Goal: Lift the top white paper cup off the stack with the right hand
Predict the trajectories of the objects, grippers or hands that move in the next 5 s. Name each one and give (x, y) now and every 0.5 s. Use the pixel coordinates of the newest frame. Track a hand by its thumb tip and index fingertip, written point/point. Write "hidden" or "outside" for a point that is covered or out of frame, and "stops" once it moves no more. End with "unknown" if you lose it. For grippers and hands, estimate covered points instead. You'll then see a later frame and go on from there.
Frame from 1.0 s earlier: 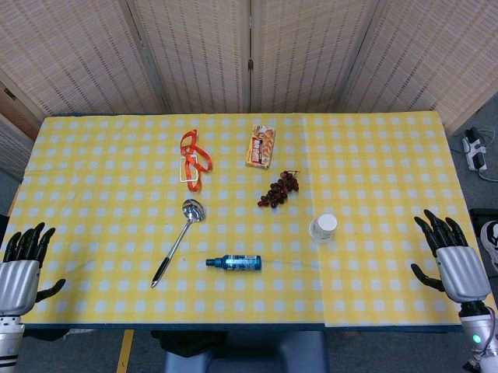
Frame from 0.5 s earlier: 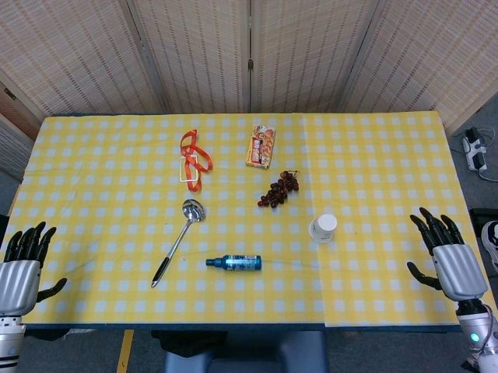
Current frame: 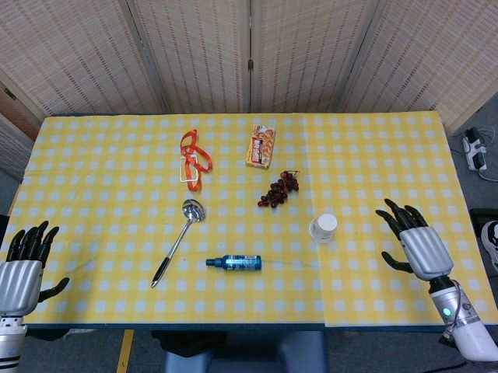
white paper cup: (323, 228) (323, 228) (323, 228) (323, 228) (322, 227) (323, 223) (325, 218) (314, 220) (299, 228) stops
right robot hand: (383, 253)/(376, 211) (351, 244)/(339, 211) (339, 237)/(326, 208) (333, 233)/(322, 208) (330, 231)/(320, 210) (330, 228)/(321, 208) (335, 225)/(324, 203) (324, 226)/(311, 204) (307, 232)/(295, 213) (306, 236)/(293, 217) (306, 235)/(291, 212)

